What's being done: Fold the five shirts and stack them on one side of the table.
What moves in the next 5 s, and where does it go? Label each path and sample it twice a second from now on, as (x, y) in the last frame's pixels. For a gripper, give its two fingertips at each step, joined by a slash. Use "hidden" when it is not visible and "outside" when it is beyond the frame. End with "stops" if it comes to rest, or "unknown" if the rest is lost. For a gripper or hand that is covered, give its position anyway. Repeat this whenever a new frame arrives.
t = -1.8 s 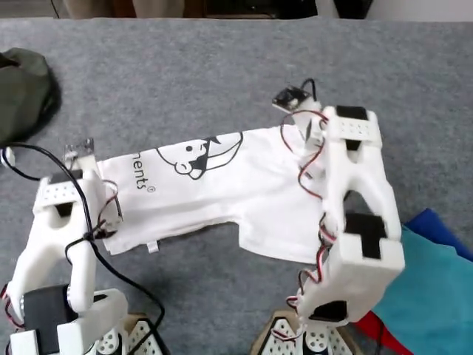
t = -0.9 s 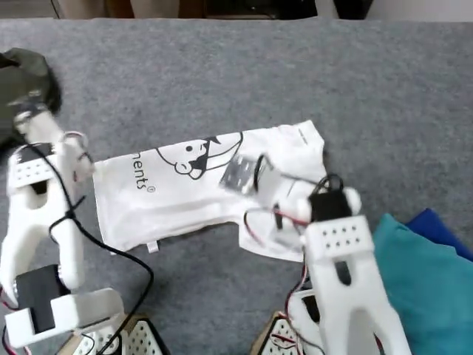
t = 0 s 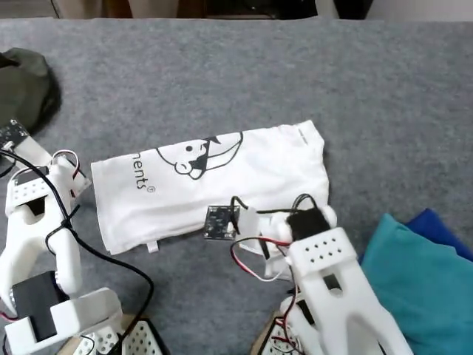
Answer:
white printed T-shirt: (215, 188) (215, 188) (215, 188) (213, 187) (210, 185) (208, 183) (205, 180) stops
left gripper: (82, 194)/(73, 198) (83, 193)/(74, 198) (83, 193)/(74, 197) (84, 192)/(75, 197) (84, 192)/(75, 197) (84, 192)/(75, 197) (84, 192)/(75, 197) (84, 192)/(75, 197) (84, 192)/(75, 197) (84, 192)/(75, 197) (96, 188)/(76, 199)
right gripper: (276, 277)/(282, 255) (272, 270)/(276, 254) (268, 263)/(271, 253) (264, 242)/(267, 234) (260, 212)/(263, 205) (256, 182)/(259, 175) (254, 154)/(256, 147) (254, 150)/(256, 142) (246, 168)/(249, 160) (232, 174)/(235, 166) (261, 166)/(264, 159)

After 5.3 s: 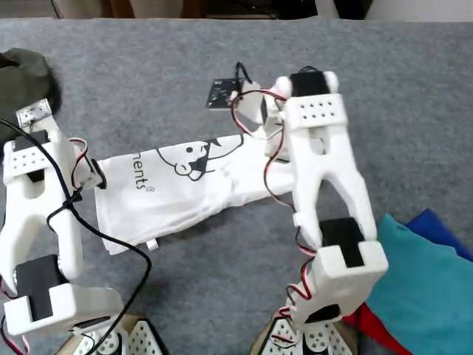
white printed T-shirt: (205, 180) (205, 180) (205, 180) (190, 184) (158, 191) (147, 193) (169, 187) (184, 184) (194, 181) (200, 179) (203, 178)
left gripper: (104, 186)/(77, 200) (112, 204)/(84, 215) (115, 207)/(90, 214) (95, 210)/(84, 214) (58, 211)/(50, 215) (63, 197)/(56, 201) (130, 175)/(124, 176) (180, 167)/(173, 167) (220, 170)/(214, 169) (245, 172)/(238, 169) (253, 172)/(246, 169)
right gripper: (278, 161)/(281, 154) (288, 164)/(292, 157) (294, 182)/(298, 175) (307, 192)/(311, 185) (320, 200)/(325, 193) (328, 202)/(334, 196) (334, 200)/(342, 196) (334, 197)/(343, 195) stops

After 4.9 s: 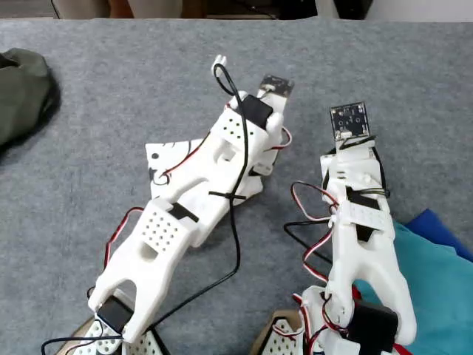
left gripper: (255, 175)/(248, 172) (245, 160)/(239, 158) (261, 152)/(229, 148) (159, 113)/(139, 115) (100, 146)/(86, 152) (94, 169)/(82, 175) (91, 166)/(80, 172) (88, 163)/(78, 169) stops
right gripper: (334, 194)/(343, 192) (334, 194)/(343, 192) (334, 194)/(343, 192) (310, 185)/(319, 182) (230, 167)/(237, 161) (179, 161)/(185, 154) (195, 166)/(200, 159) (210, 172)/(215, 165) (219, 179)/(223, 173) (220, 176)/(224, 170) (204, 170)/(209, 163)

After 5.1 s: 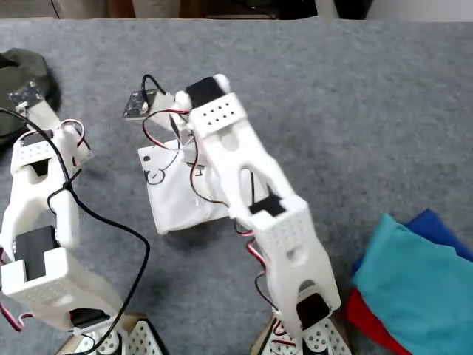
left gripper: (86, 163)/(76, 169) (84, 161)/(75, 169) (84, 161)/(75, 169) (84, 161)/(75, 169) (92, 162)/(83, 168) (113, 163)/(102, 167) (145, 173)/(137, 175) (150, 168)/(143, 170) (145, 160)/(135, 163) (140, 164)/(124, 172) (139, 165)/(116, 181)
right gripper: (197, 167)/(201, 160) (196, 175)/(201, 168) (212, 184)/(217, 177) (235, 191)/(240, 185) (246, 185)/(252, 178) (238, 148)/(246, 142) (241, 139)/(249, 134) (248, 132)/(256, 127) (254, 136)/(264, 129) (252, 165)/(268, 155) (242, 172)/(264, 162)

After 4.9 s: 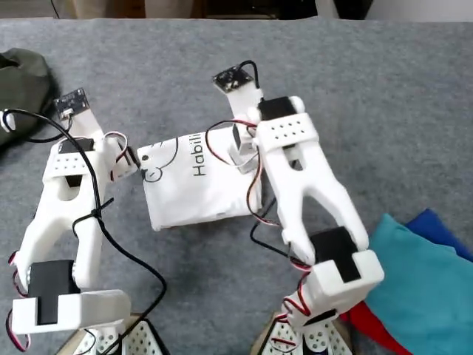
white printed T-shirt: (199, 177) (199, 177) (199, 177) (201, 177) (200, 176) (200, 176) (201, 175) (203, 154) (245, 138) (326, 180) (388, 238)
left gripper: (137, 166)/(116, 181) (143, 161)/(118, 181) (150, 160)/(119, 181) (159, 174)/(126, 190) (160, 181)/(136, 189) (157, 182)/(144, 186) (154, 177)/(146, 180) (154, 154)/(147, 155) (188, 135)/(181, 135) (268, 160)/(261, 157) (334, 212)/(328, 206)
right gripper: (242, 172)/(265, 161) (240, 175)/(263, 167) (239, 176)/(263, 169) (246, 175)/(267, 169) (243, 178)/(260, 172) (238, 179)/(251, 174) (237, 176)/(246, 172) (242, 154)/(251, 149) (294, 143)/(303, 141) (380, 201)/(388, 204) (438, 259)/(443, 266)

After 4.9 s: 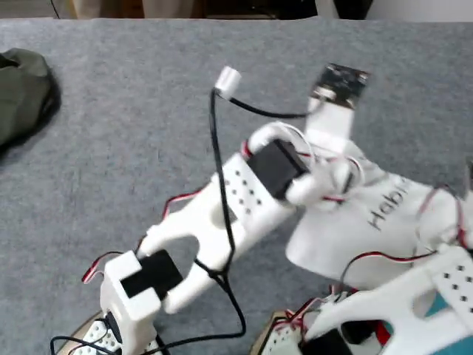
white printed T-shirt: (381, 231) (415, 265) (423, 273) (430, 282) (436, 289) stops
olive green shirt: (22, 95) (22, 95) (22, 95) (22, 95) (22, 95) (22, 95) (22, 95) (22, 95) (25, 96) (37, 105) (51, 113)
left gripper: (325, 203)/(319, 198) (368, 244)/(364, 238) (378, 251)/(372, 242) (388, 259)/(381, 246) (395, 257)/(385, 242) (347, 196)/(331, 185) (145, 104)/(128, 106) outside outside outside (198, 134)/(183, 132)
right gripper: (430, 250)/(436, 256) (470, 297)/(472, 305) outside outside outside (455, 253)/(463, 263) (346, 213)/(356, 209) (272, 192)/(282, 185) (264, 181)/(275, 175) (293, 170)/(303, 164) (333, 164)/(343, 160)

